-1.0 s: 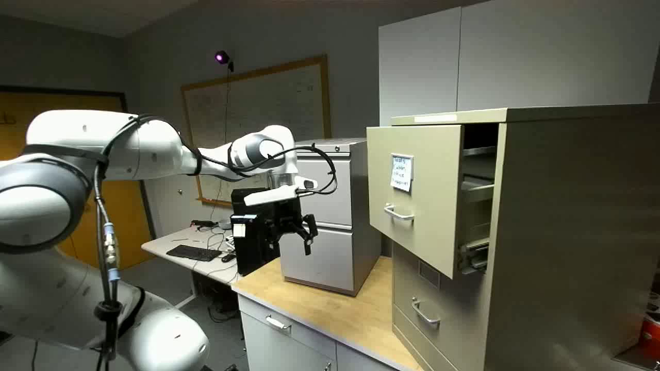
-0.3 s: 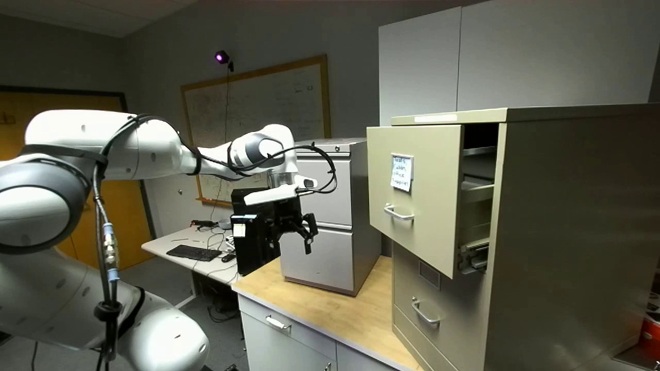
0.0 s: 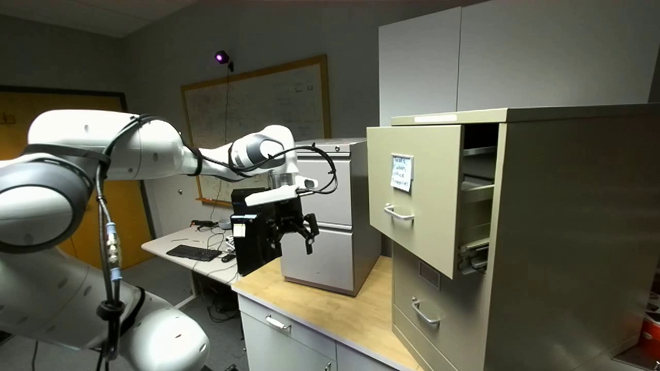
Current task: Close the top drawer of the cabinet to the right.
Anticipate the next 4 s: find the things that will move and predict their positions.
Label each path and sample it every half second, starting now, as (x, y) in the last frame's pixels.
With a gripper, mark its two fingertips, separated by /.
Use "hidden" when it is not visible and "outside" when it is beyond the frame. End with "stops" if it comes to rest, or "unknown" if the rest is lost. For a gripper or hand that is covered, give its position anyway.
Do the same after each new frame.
gripper: (309, 253)/(281, 256) (326, 234)/(301, 242) (340, 207)/(331, 213) (358, 186)/(358, 187) (365, 174)/(365, 174) (372, 169)/(372, 169) (378, 169)/(378, 169) (382, 169)/(382, 169) (397, 167)/(397, 167)

